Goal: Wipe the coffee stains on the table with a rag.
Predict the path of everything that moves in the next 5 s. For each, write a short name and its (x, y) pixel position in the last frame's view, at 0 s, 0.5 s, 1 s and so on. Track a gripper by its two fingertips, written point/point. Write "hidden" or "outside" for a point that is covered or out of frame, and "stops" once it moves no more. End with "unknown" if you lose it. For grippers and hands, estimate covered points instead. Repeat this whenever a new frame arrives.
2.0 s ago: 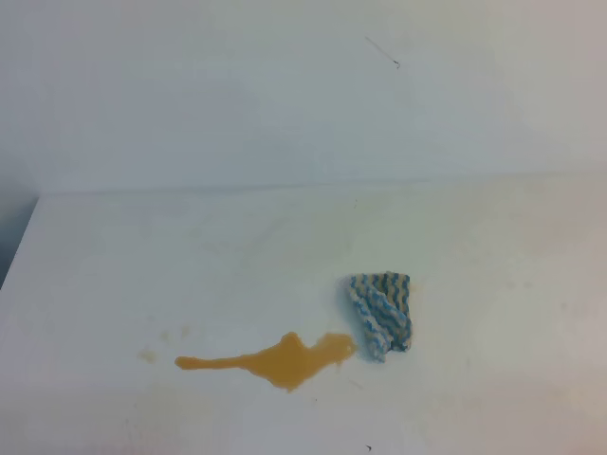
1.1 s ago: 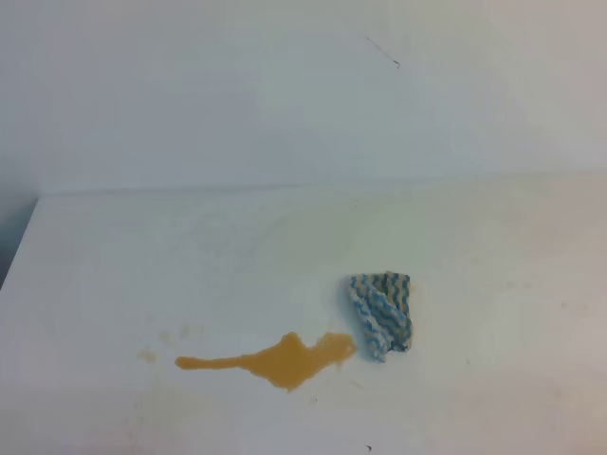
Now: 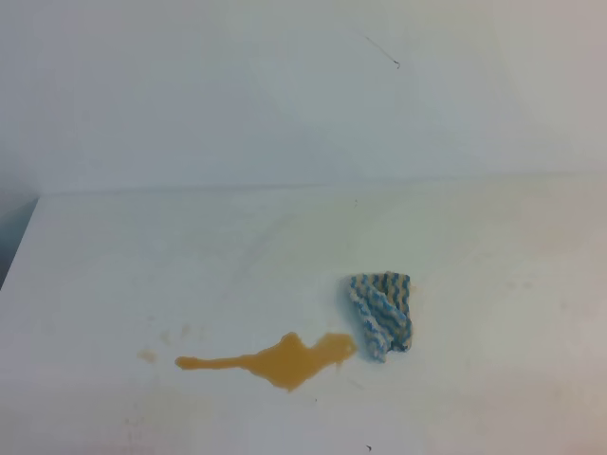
robot's right gripper: outside outside outside outside outside outside outside (522, 308)/(526, 310) (379, 272)/(412, 270) (369, 282)/(422, 262) (391, 296)/(446, 276)

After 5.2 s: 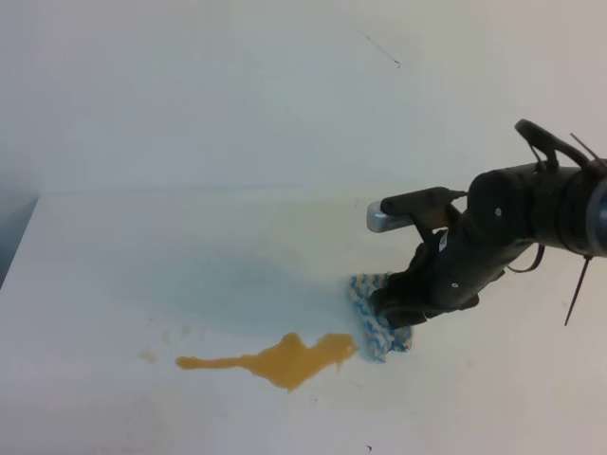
blue and white zigzag rag: (382, 313) (374, 311) (307, 285) (212, 287) (175, 369) (212, 342) (249, 316) (262, 359) (300, 357) (358, 333) (419, 286)
robot's right gripper: (380, 303)/(434, 287) (377, 306)/(400, 304) (318, 267)/(318, 267) (190, 287)/(191, 287) (182, 366)/(183, 366) (260, 348)/(261, 347) (262, 293)/(263, 293) (262, 341)/(262, 341) (325, 336)/(325, 335) (387, 315)/(388, 315) (428, 250)/(429, 250)

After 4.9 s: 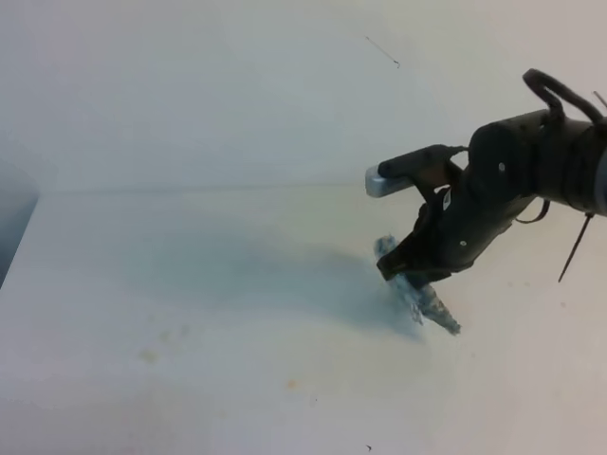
blue and white zigzag rag: (414, 286) (442, 283) (448, 336) stops
robot's right gripper: (421, 261)/(422, 261) (449, 250)/(457, 247) (454, 235)/(488, 220) (546, 169)/(547, 169) outside outside outside outside outside outside outside

